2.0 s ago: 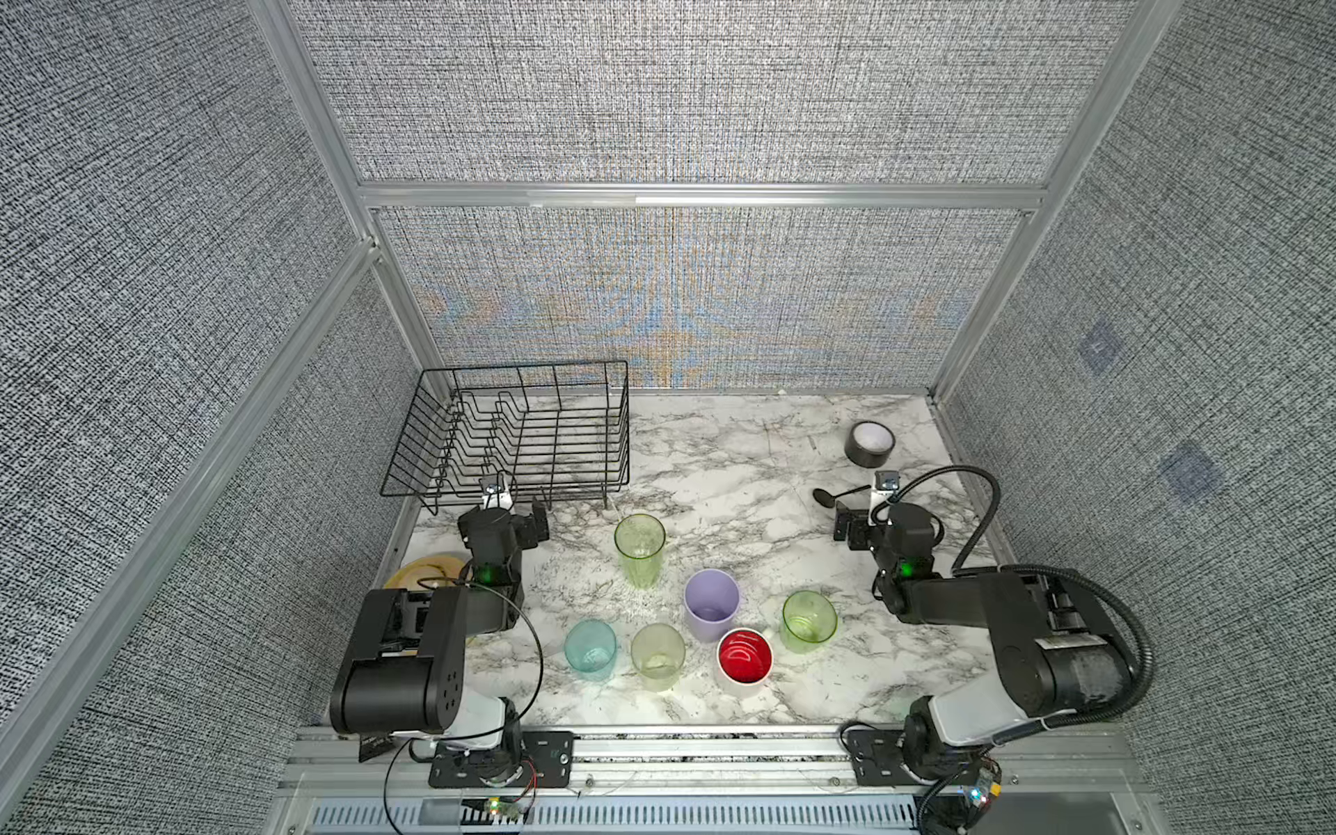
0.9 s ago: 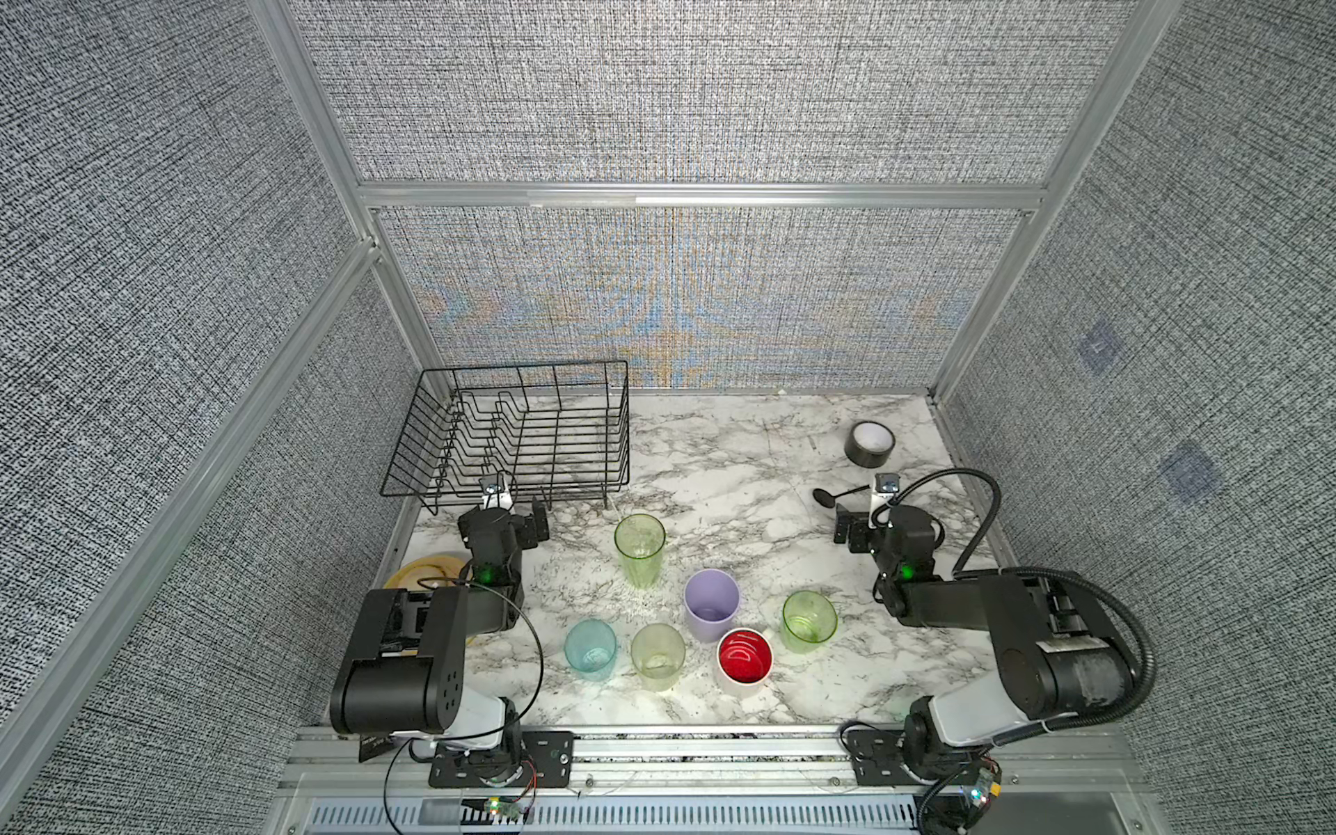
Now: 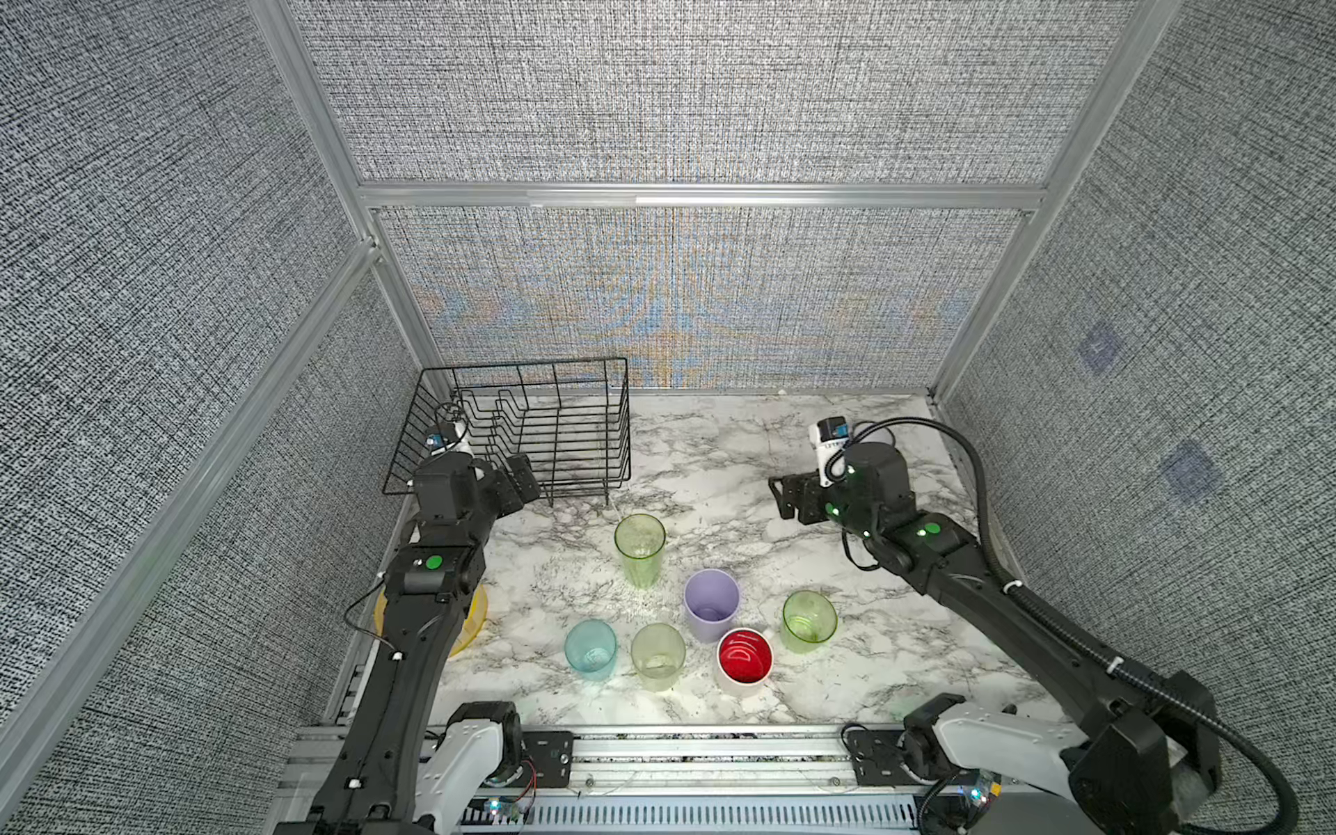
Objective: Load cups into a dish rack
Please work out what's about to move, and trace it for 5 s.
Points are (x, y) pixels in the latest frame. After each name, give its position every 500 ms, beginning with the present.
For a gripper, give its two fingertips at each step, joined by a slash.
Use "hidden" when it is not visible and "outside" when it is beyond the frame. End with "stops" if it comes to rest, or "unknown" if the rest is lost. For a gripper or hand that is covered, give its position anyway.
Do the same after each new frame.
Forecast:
black wire dish rack: (518, 432) (518, 432) (518, 432) (518, 432) (537, 443) (606, 445) (643, 448) (680, 452) (695, 453) stops
robot's left gripper: (469, 481)/(524, 459) (482, 496)/(536, 477) (486, 502)/(540, 485) (486, 512)/(541, 496) (487, 515)/(542, 499) (497, 511)/(550, 495) (506, 503)/(558, 487) (542, 511)/(587, 499) (577, 539)/(620, 534) (600, 547)/(634, 546) (627, 536)/(631, 536)
robot's right gripper: (771, 480)/(816, 473) (700, 487)/(739, 475) (630, 477)/(661, 471) (616, 467)/(627, 468) (642, 471)/(644, 472) (723, 476)/(724, 477) (796, 492)/(797, 492) (811, 502)/(817, 505) (824, 487)/(843, 496) (826, 494)/(846, 504) (802, 501)/(822, 510)

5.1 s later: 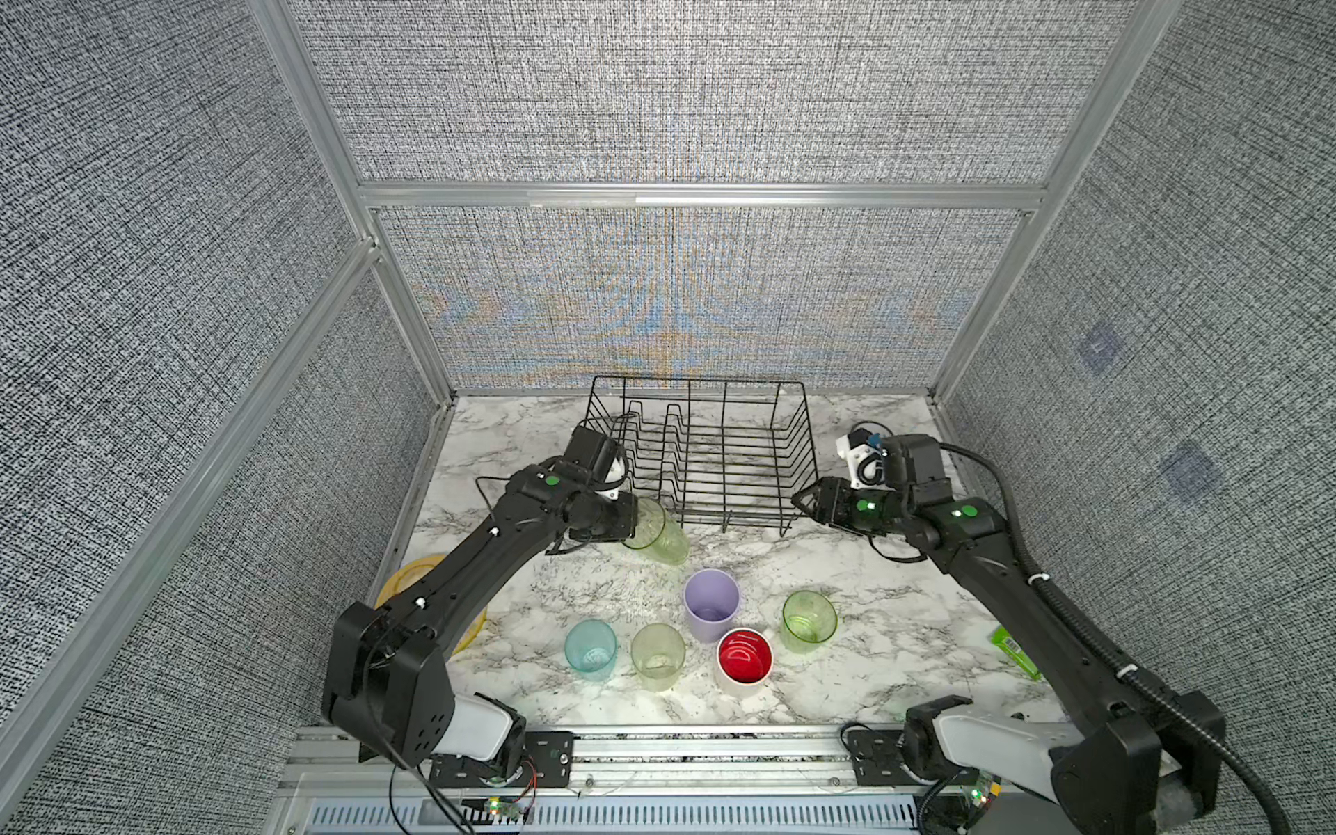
tall clear green cup: (653, 530) (706, 480) (720, 451) (719, 450) (720, 450) (733, 447) (747, 432) (760, 430) (772, 428) stops
robot's left gripper: (629, 528)/(633, 528) (674, 478)/(677, 478) (700, 458)/(702, 457) (705, 456)/(706, 455) (706, 462)/(712, 456) (670, 472)/(686, 461) (627, 499)/(651, 489) (611, 532)/(636, 526) (626, 544)/(649, 540) (646, 558)/(669, 556) (671, 556)/(698, 559)
robot's right gripper: (793, 499)/(813, 507) (753, 483)/(771, 501) (747, 451)/(744, 475) (742, 421)/(729, 451) (740, 428)/(729, 451) (749, 422)/(746, 444) (755, 407)/(774, 419) (759, 417)/(789, 416) (759, 414)/(789, 408) (754, 413)/(791, 409) (775, 401)/(824, 397)

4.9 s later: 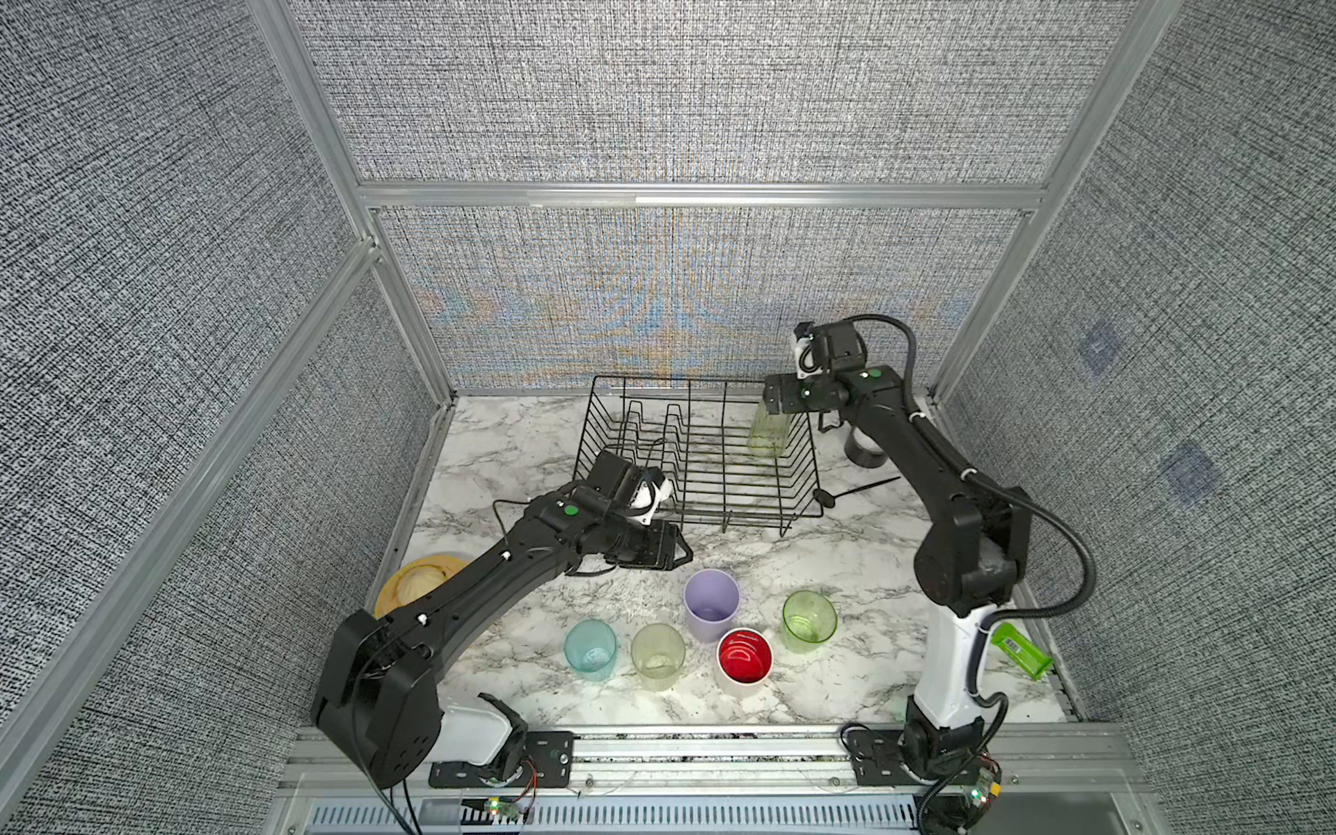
purple cup: (710, 603) (710, 603) (710, 603) (717, 586) (741, 540) (776, 500) (791, 484) (790, 481) (783, 466) (777, 452) (768, 461)
robot's left gripper: (665, 557)/(692, 558) (684, 567)/(713, 575) (688, 581)/(701, 586) (692, 578)/(695, 579) (711, 532)/(714, 532) (746, 503)/(748, 502) (762, 490)/(764, 489) (764, 487)/(767, 485) (729, 503)/(747, 493) (627, 528)/(675, 518) (565, 554)/(622, 549)
robot's right gripper: (766, 394)/(814, 390) (812, 468)/(866, 466) (827, 499)/(881, 504) (820, 495)/(870, 503) (797, 512)/(827, 529) (797, 493)/(806, 525) (813, 461)/(797, 494) (816, 459)/(802, 480) (806, 443)/(801, 461) (787, 425)/(807, 431) (757, 438)/(786, 434)

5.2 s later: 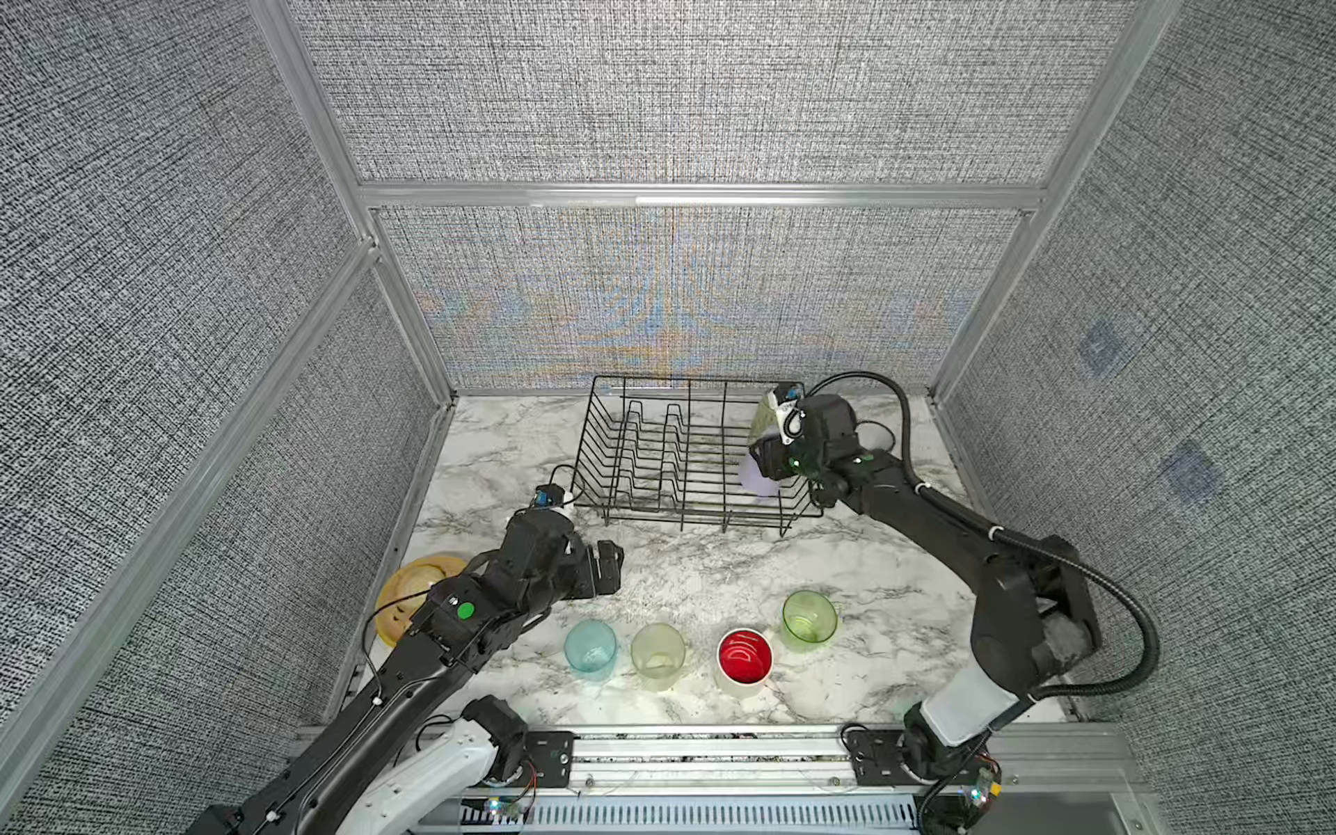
frosted pale yellow cup: (658, 655) (658, 655) (658, 655) (658, 655) (658, 655) (660, 655) (671, 644) (691, 605) (718, 547) (738, 513) (746, 501)
robot's left gripper: (563, 558)/(621, 554) (590, 561)/(643, 560) (601, 565)/(652, 565) (620, 584)/(666, 585) (629, 603)/(671, 611) (628, 628)/(655, 637) (652, 634)/(654, 635) (669, 601)/(671, 602) (677, 540)/(679, 540) (706, 513)/(708, 512) (717, 502)/(719, 502)
robot's right gripper: (754, 447)/(784, 440) (762, 452)/(792, 446) (759, 447)/(794, 441) (763, 440)/(804, 434) (799, 463)/(847, 459) (822, 519)/(871, 516) (822, 528)/(870, 528) (785, 524)/(819, 526) (769, 518)/(788, 541) (772, 496)/(769, 528) (771, 474)/(753, 506)

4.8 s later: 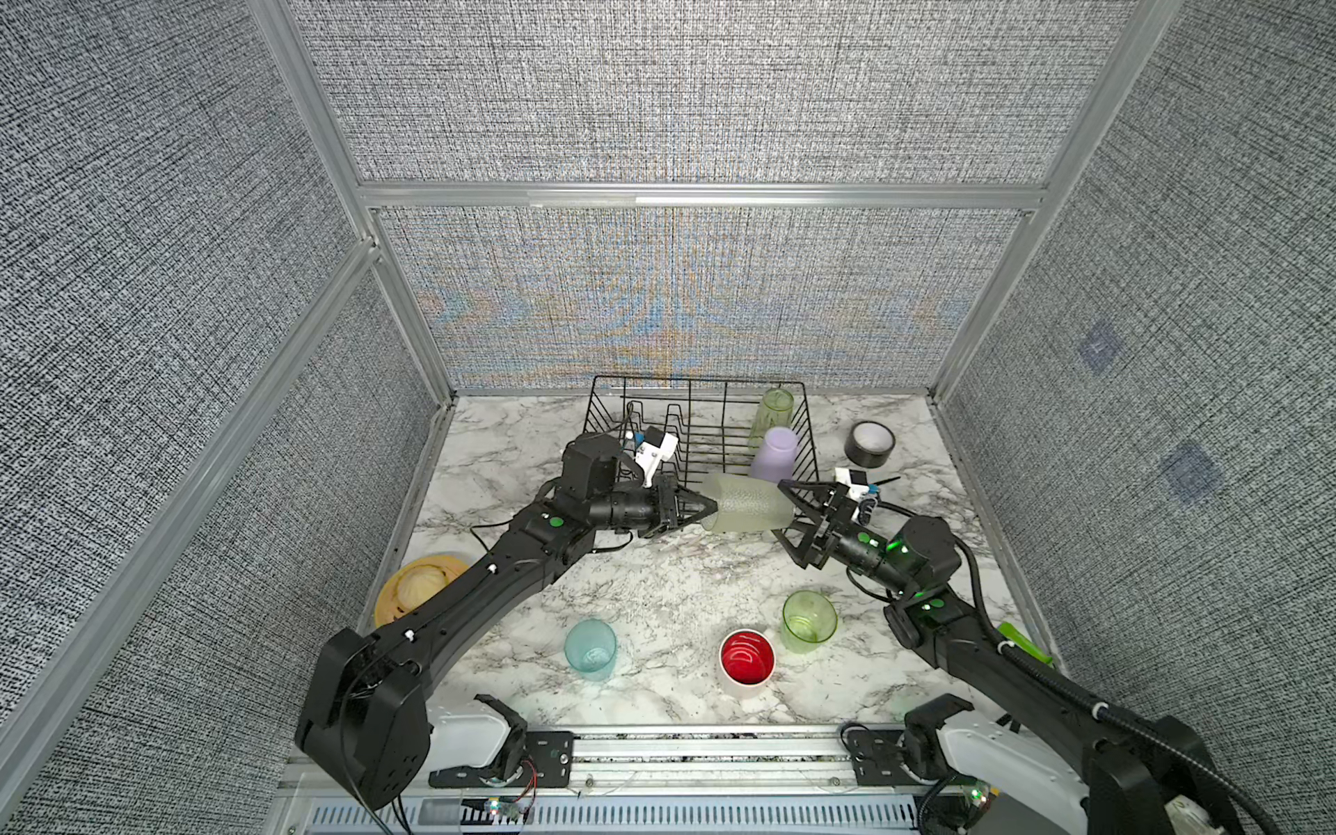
frosted pale yellow cup: (745, 503) (747, 497) (749, 499) (759, 493) (773, 486) (777, 482) (780, 487) (777, 493) stops
robot's left gripper: (714, 508)/(716, 507) (719, 503)/(720, 502) (709, 511)/(722, 504) (660, 528)/(694, 518) (623, 538)/(665, 532) (608, 543)/(652, 538) (601, 546)/(647, 541) (593, 548)/(639, 541) (587, 554)/(634, 547) (579, 559)/(626, 553) (553, 577)/(603, 564)
robot's right gripper: (779, 485)/(766, 519) (763, 477)/(747, 502) (761, 481)/(751, 502) (761, 473)/(774, 488) (769, 474)/(801, 479) (768, 469)/(803, 468) (770, 478)/(806, 473) (766, 489)/(804, 482) (762, 490)/(801, 484) (759, 490)/(796, 484) (776, 481)/(820, 474)

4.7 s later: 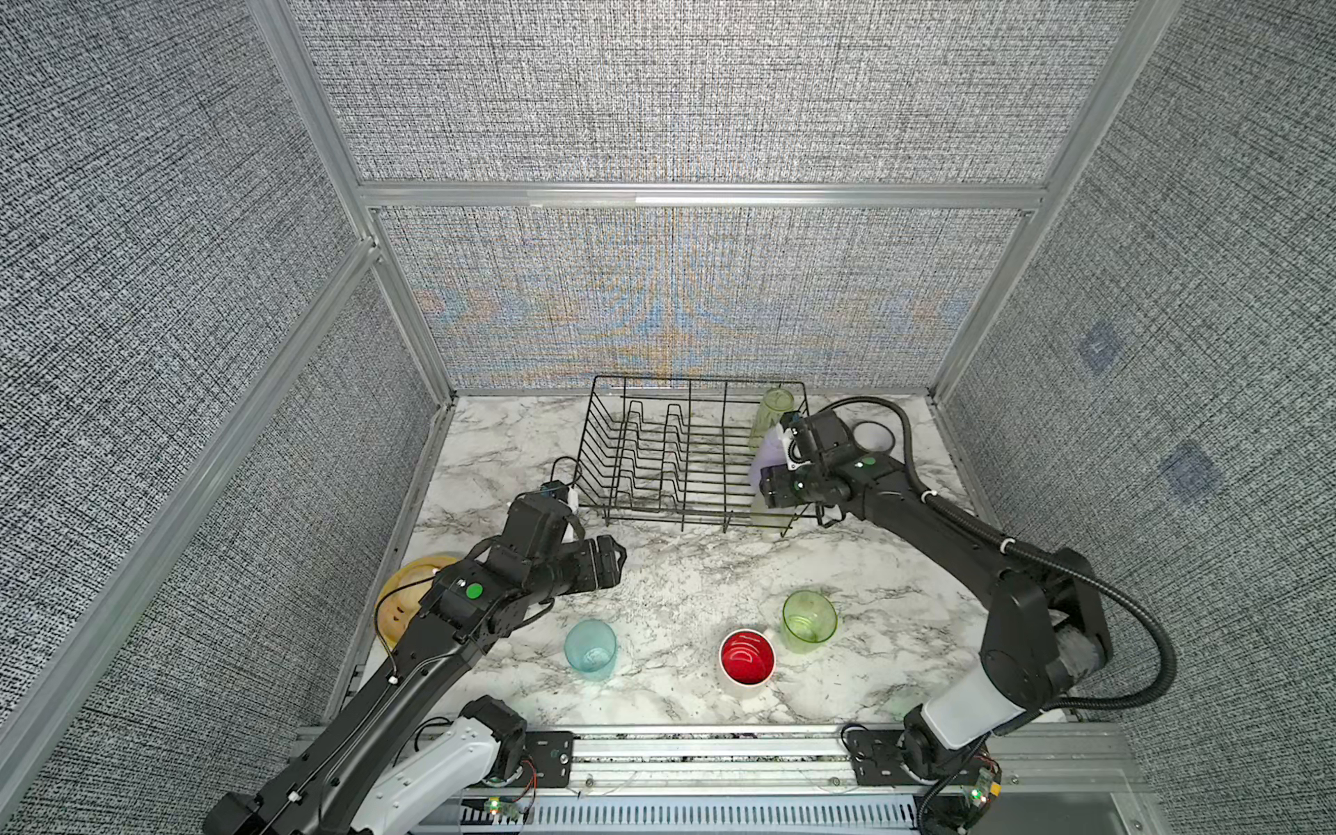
frosted teal cup: (591, 649) (591, 649) (591, 649) (597, 648) (625, 631) (673, 588) (729, 554) (748, 541) (750, 534) (744, 514) (738, 459)
robot's left gripper: (576, 561)/(624, 554) (543, 602)/(588, 590) (561, 639)/(592, 631) (561, 657)/(589, 650) (602, 643)/(605, 642) (653, 593)/(656, 592) (710, 563)/(712, 561) (727, 552)/(728, 551) (731, 548)/(732, 546) (704, 545)/(715, 535) (623, 558)/(653, 549)
robot's right gripper: (762, 486)/(800, 480) (795, 491)/(850, 487) (822, 531)/(877, 532) (819, 536)/(873, 539) (817, 539)/(869, 543) (794, 540)/(835, 544) (765, 557)/(779, 555) (760, 544)/(754, 544) (755, 532)/(747, 534) (747, 511)/(747, 514) (735, 452)/(756, 451)

